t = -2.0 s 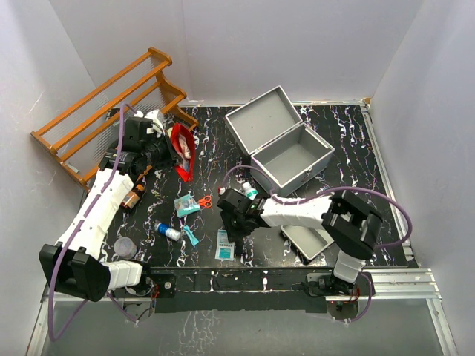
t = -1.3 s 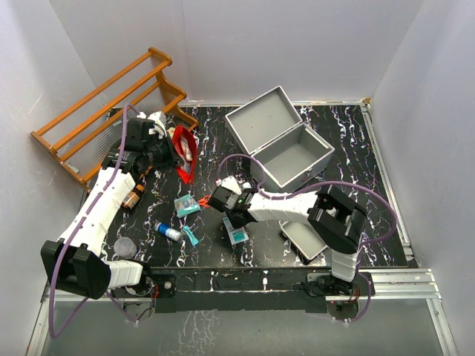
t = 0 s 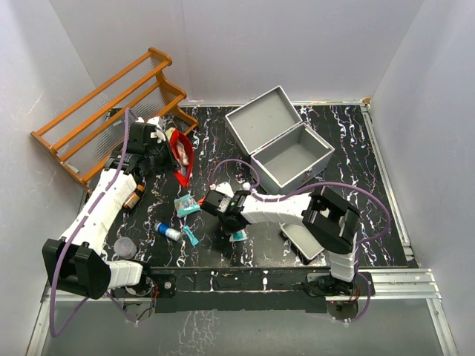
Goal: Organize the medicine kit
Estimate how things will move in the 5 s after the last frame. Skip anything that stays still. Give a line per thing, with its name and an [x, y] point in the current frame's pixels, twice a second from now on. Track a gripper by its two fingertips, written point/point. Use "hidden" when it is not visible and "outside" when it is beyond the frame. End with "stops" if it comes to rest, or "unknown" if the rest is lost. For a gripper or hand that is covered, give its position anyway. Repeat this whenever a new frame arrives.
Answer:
red first-aid pouch: [182, 157] [186, 160] [195, 163] [202, 165] stops
white and teal flat packet: [234, 227] [233, 220] [214, 181] [204, 152] [204, 148] [205, 155] [206, 161] [205, 161] [205, 160] stops
robot's left gripper: [181, 166]/[181, 166] [184, 168]/[184, 168] [196, 170]/[196, 170] [202, 171]/[202, 171] stops
robot's right gripper: [232, 230]/[233, 229] [233, 224]/[233, 224] [210, 184]/[210, 184] [201, 152]/[201, 152] [203, 148]/[203, 148] [201, 158]/[201, 158] [203, 162]/[208, 160] [201, 158]/[211, 156] [202, 162]/[208, 161] [206, 162]/[206, 162] [197, 163]/[197, 163]

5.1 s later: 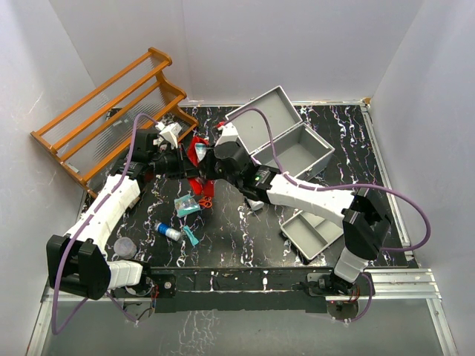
red first-aid pouch: [200, 166] [200, 166] [200, 167] [200, 168] [201, 168] [189, 160] [165, 140] [159, 138] [165, 144] [165, 147] [160, 146]
white and teal flat packet: [203, 157] [204, 162] [204, 165] [203, 165] [204, 165] [190, 158] [164, 137] [158, 134] [165, 140] [165, 143] [160, 142]
robot's left gripper: [202, 173]/[202, 173] [202, 173]/[202, 173] [202, 173]/[202, 173] [202, 173]/[202, 173] [201, 175]/[201, 175] [188, 169]/[188, 169] [162, 148]/[162, 148] [156, 147]/[156, 147] [163, 154]/[163, 154] [164, 156]/[164, 156] [157, 154]/[157, 154]
robot's right gripper: [199, 163]/[199, 163] [202, 162]/[207, 162] [206, 161]/[206, 161] [200, 164]/[207, 163] [204, 156]/[215, 156] [221, 185]/[232, 185] [194, 204]/[203, 202] [179, 204]/[186, 203] [193, 215]/[200, 213] [201, 212]/[210, 210] [187, 201]/[195, 198]

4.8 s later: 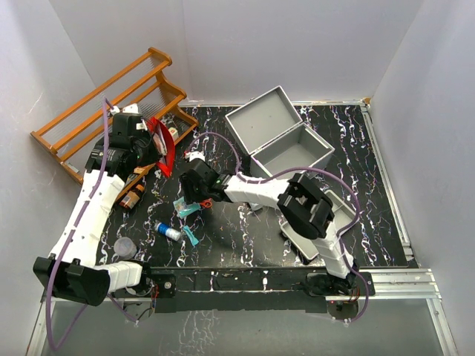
red first-aid pouch: [161, 146] [159, 145] [162, 146] [168, 152] [173, 157] [178, 162] [176, 162] [183, 165] [196, 172] [204, 174] [206, 175]
white and teal flat packet: [161, 142] [159, 142] [162, 143] [168, 148] [174, 154] [178, 159] [176, 159] [185, 162] [199, 168] hidden hidden
teal gauze packet: [186, 206] [187, 206] [194, 209] [209, 214] [224, 219] [236, 223] [235, 221] [233, 216] [223, 197] [203, 176] [202, 167]
robot's left gripper: [159, 155]/[159, 155] [157, 154]/[157, 154] [159, 154]/[159, 154] [183, 166]/[183, 166] [188, 171]/[188, 171] [176, 170]/[176, 170] [174, 170]/[174, 170] [179, 171]/[179, 171] [199, 179]/[199, 179] [206, 179]/[206, 179] [206, 182]/[206, 182]
robot's right gripper: [186, 199]/[194, 196] [188, 201]/[192, 200] [198, 203]/[198, 203] [230, 213]/[230, 213] [232, 210]/[239, 208] [227, 222]/[234, 220] [228, 221]/[232, 220] [231, 218]/[231, 218] [221, 194]/[221, 193] [195, 170]/[195, 170] [199, 164]/[199, 164]

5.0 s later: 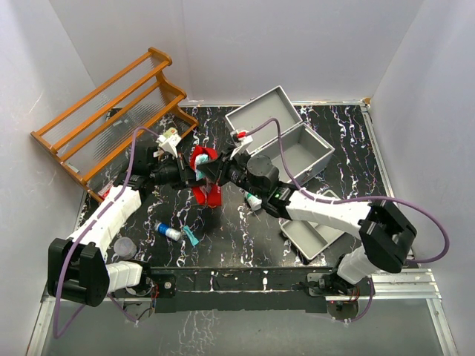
teal gauze packet: [202, 167] [203, 174] [205, 168] [206, 168] [207, 170] [210, 173] [209, 175] [206, 178] stops
robot's right gripper: [198, 165]/[199, 164] [200, 171]/[200, 171] [202, 165]/[202, 165] [204, 164]/[204, 164] [205, 166]/[205, 166] [209, 169]/[209, 169] [210, 173]/[218, 174] [203, 171]/[212, 172] [200, 171]/[209, 172] [207, 177]/[209, 177] [206, 180]/[215, 180]

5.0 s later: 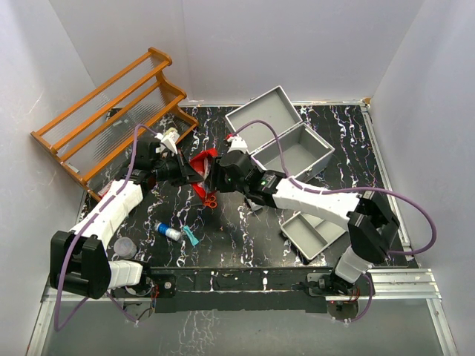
red first-aid pouch: [204, 174] [205, 175] [206, 177] [208, 183] [211, 194] [210, 197] [208, 193] [202, 180] [188, 163] [172, 157] [170, 156]
teal gauze packet: [207, 180] [208, 181] [209, 182] [212, 187] [213, 198] [211, 201] [210, 197] [204, 185] [191, 169] [176, 163] [174, 162]
robot's left gripper: [203, 178]/[203, 178] [203, 179]/[203, 179] [205, 181]/[205, 181] [208, 186]/[208, 186] [204, 198]/[213, 192] [204, 201]/[213, 194] [209, 201]/[211, 200] [205, 190]/[205, 190] [180, 165]/[180, 165] [171, 164]/[171, 164] [170, 164]/[170, 164]
robot's right gripper: [207, 180]/[216, 180] [213, 179]/[221, 179] [219, 180]/[229, 180] [222, 184]/[222, 184] [221, 191]/[221, 191] [217, 194]/[217, 194] [217, 191]/[217, 191] [212, 186]/[224, 187] [203, 201]/[215, 198] [193, 237]/[203, 231] [188, 238]/[196, 232]

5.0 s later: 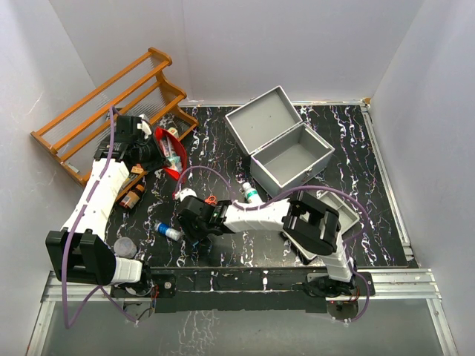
red first-aid pouch: [170, 156] [170, 156] [177, 164] [188, 177] [193, 183] [189, 184] [179, 176] [170, 167] [169, 167] [172, 169] [174, 170]
teal gauze packet: [174, 162] [174, 163] [180, 170] [189, 181] [193, 186] [190, 188] [182, 182] [173, 173] [172, 173] [175, 174] [177, 176]
small teal sachet: [190, 235] hidden hidden [193, 169] [190, 173] [189, 179] [182, 175] [174, 167] [174, 166] [176, 168] [178, 169]
robot's left gripper: [171, 164]/[171, 164] [169, 165]/[169, 165] [176, 172]/[176, 172] [189, 186]/[189, 186] [194, 189]/[194, 189] [194, 194]/[194, 194] [179, 183]/[179, 183] [168, 175]/[168, 175] [169, 176]/[169, 176] [172, 178]/[172, 178] [173, 178]/[173, 178]
robot's right gripper: [189, 238]/[197, 232] [196, 228]/[197, 227] [215, 212]/[215, 212] [206, 179]/[206, 179] [194, 176]/[194, 176] [192, 176]/[196, 175] [203, 171]/[214, 170] [198, 195]/[209, 192] [194, 195]/[204, 192] [205, 203]/[213, 200] [216, 212]/[222, 209]

